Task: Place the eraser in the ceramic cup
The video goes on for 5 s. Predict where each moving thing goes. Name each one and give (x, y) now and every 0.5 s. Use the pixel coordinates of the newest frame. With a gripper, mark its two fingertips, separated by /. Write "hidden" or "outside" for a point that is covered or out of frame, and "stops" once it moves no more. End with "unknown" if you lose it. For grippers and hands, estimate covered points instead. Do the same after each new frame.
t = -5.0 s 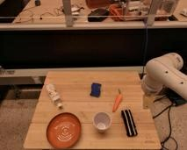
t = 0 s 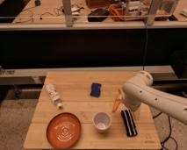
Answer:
robot's right gripper: (134, 119)/(117, 103) (135, 120)/(116, 107) (138, 121)/(118, 109) (140, 122)/(119, 112) (141, 123)/(119, 115) (142, 123)/(120, 117) (142, 123)/(121, 118) (142, 122)/(121, 120) (142, 122)/(121, 121) stops

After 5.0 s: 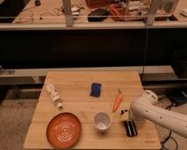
black striped eraser: (129, 123) (130, 122) (131, 122) (132, 121) (132, 121) (133, 120) (134, 120) (135, 119) (136, 119) (137, 118) (137, 118)
robot's right gripper: (142, 122)/(122, 122) (142, 122)/(122, 123) (143, 121)/(122, 123) (142, 121)/(122, 124) (142, 121)/(123, 124) (143, 121)/(123, 125) (143, 121)/(124, 126) (141, 123)/(127, 126) (138, 124)/(130, 126) (136, 124)/(135, 124) (136, 120)/(135, 121)

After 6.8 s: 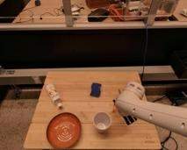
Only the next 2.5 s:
black striped eraser: (125, 111) (126, 108) (125, 105) (119, 103) (116, 102) (115, 104)
robot's right gripper: (124, 113)/(123, 114) (127, 110)/(126, 111) (124, 107)/(123, 108) (118, 106)/(118, 107) (116, 105)/(115, 106) (114, 109)/(114, 110)

